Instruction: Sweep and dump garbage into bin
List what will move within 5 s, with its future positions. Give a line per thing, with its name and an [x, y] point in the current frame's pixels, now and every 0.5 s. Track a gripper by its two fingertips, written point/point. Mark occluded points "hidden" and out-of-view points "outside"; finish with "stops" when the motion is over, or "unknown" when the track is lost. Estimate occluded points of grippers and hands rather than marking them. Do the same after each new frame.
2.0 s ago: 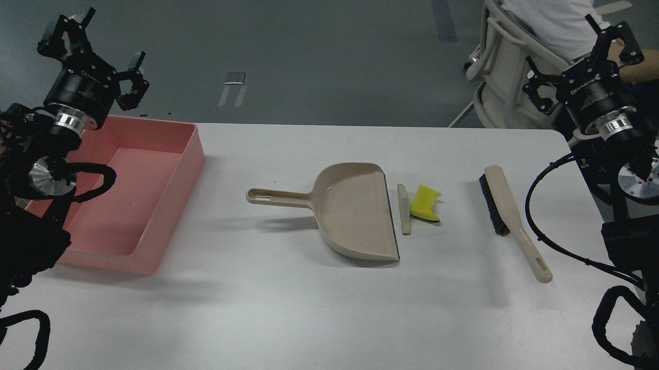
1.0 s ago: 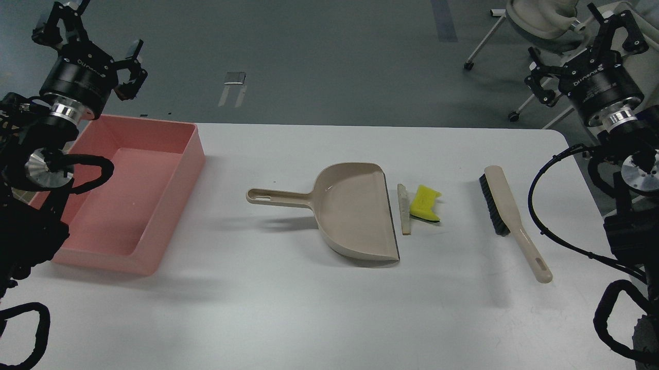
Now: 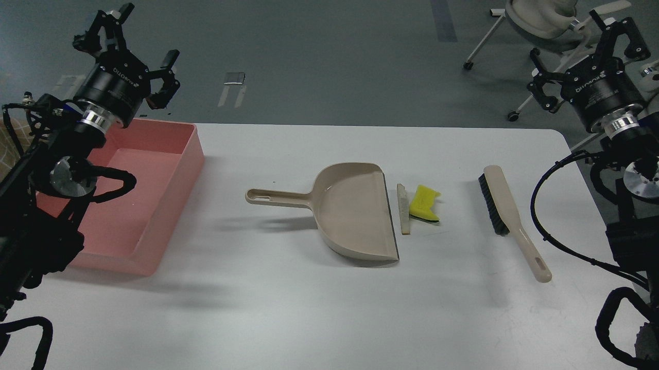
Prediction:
robot's left gripper: [130, 8]/[173, 51] [150, 64]/[190, 106] [180, 129]/[209, 167] [214, 191]/[229, 226] [242, 189]/[250, 222] [257, 185]/[264, 217] [266, 177]/[271, 202] [267, 180]/[272, 208] [275, 177]/[280, 204] [278, 175]/[281, 191] [278, 176]/[281, 189]
robot's right gripper: [596, 11]/[539, 51] [610, 22]/[553, 60] [618, 19]/[559, 58] [618, 26]/[560, 64] stops

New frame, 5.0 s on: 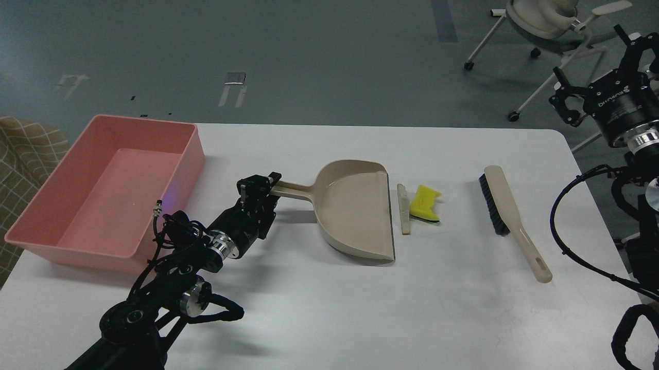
beige dustpan: [343, 206] [350, 180] [347, 172] [334, 176] [339, 181] [344, 189] [343, 193] [338, 197] stops
robot's left gripper: [278, 176]/[280, 189] [279, 175]/[280, 180] [272, 158]/[273, 161] [262, 159]/[262, 162] [269, 164]/[269, 164] [274, 170]/[274, 170] [275, 173]/[275, 173] [270, 178]/[270, 178] stops
robot's right gripper: [621, 26]/[563, 64] [621, 26]/[562, 65] outside/[605, 48] outside [619, 73]/[644, 105] [555, 170]/[583, 188] [536, 217]/[567, 233] [514, 234]/[544, 244] [508, 246]/[528, 253] [510, 246]/[513, 247] [510, 242]/[510, 242]

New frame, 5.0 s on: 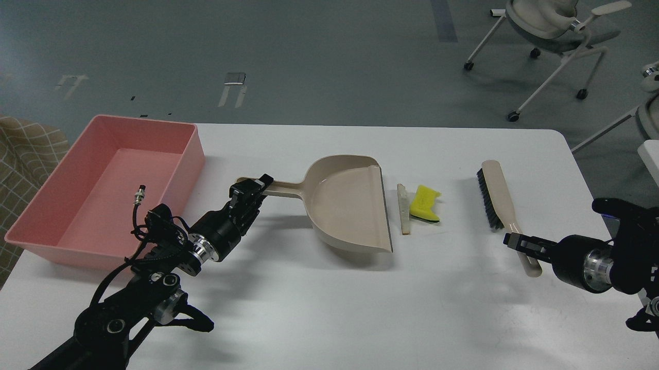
beige dustpan: [336, 200] [335, 213] [333, 211] [332, 209] [332, 193] [328, 175] [325, 166] [325, 163] [319, 157] [290, 130] [243, 104]
beige hand brush with black bristles: [505, 211] [460, 213] [410, 208] [379, 188] [434, 180] [499, 198] [517, 213] [506, 222] [469, 235] [449, 242] [449, 242]
yellow sponge piece: [424, 203] [424, 203] [364, 206] [351, 206] [352, 190] [349, 172] [346, 163] [346, 159] [339, 153] [311, 126] [266, 100]
triangular bread slice: [404, 209] [404, 209] [341, 215] [328, 215] [329, 201] [326, 183] [323, 174] [322, 171] [316, 165] [288, 139] [243, 116]
robot's left gripper: [269, 183]/[269, 183] [270, 197]/[270, 197] [268, 192]/[268, 192] [267, 191]/[267, 191] [264, 169]/[264, 169] [254, 156]/[254, 156] [252, 155]/[252, 155] [252, 151]/[252, 151] [247, 148]/[247, 148] [211, 124]/[211, 124] [162, 102]/[162, 102]
robot's right gripper: [509, 242]/[509, 242] [466, 243]/[466, 243] [415, 240]/[415, 240] [381, 226]/[381, 226] [483, 211]/[483, 211] [551, 227]/[551, 227] [523, 243]/[528, 244] [515, 246]/[537, 253] [520, 201]/[549, 213] [562, 86]/[571, 121] [598, 58]/[562, 103]

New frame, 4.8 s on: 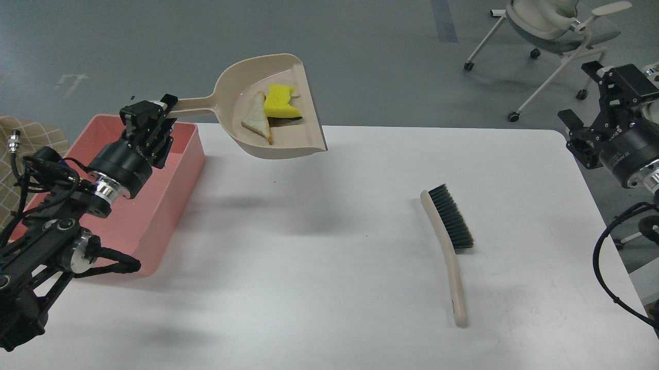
beige dustpan: [258, 107] [209, 98] [133, 127] [100, 138] [77, 153] [56, 132] [66, 76] [154, 71] [253, 134] [313, 193] [325, 210]
yellow sponge piece: [281, 103] [232, 94] [156, 123] [134, 138] [131, 161] [158, 185] [165, 190] [165, 190] hidden [165, 190] [165, 190]
triangular bread slice: [257, 118] [209, 110] [134, 141] [102, 150] [85, 165] [138, 183] [151, 189] [150, 190] hidden [150, 190] [150, 190]
robot's left gripper: [176, 103]/[176, 103] [113, 101]/[113, 102] [33, 139]/[33, 139] outside outside outside outside [20, 14]/[20, 15] [176, 123]/[176, 124] [247, 179]/[247, 179] [260, 194]/[260, 200]
robot's right gripper: [591, 62]/[568, 107] [608, 57]/[566, 102] [607, 66]/[565, 108] [608, 67]/[566, 110] [610, 67]/[567, 109] [617, 68]/[572, 110] [619, 70]/[573, 113] [632, 70]/[584, 113] [639, 74]/[590, 116] [649, 66]/[592, 107] [647, 71]/[591, 111]

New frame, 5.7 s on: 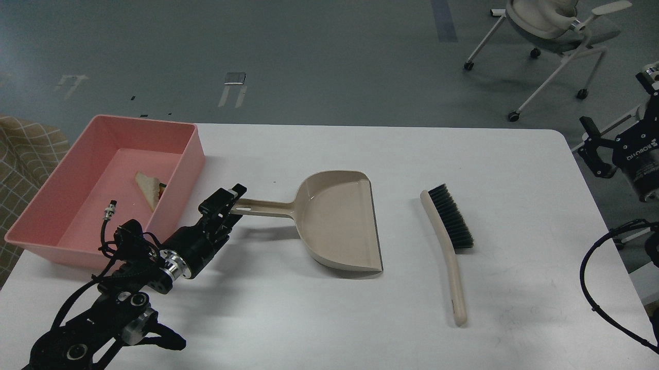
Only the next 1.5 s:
robot's left gripper: [246, 188]/[244, 213] [220, 176]/[219, 202] [173, 107]/[179, 137] outside/[114, 17]
robot's right gripper: [645, 73]/[590, 113] [641, 83]/[587, 122] [643, 81]/[588, 120] outside/[601, 82]

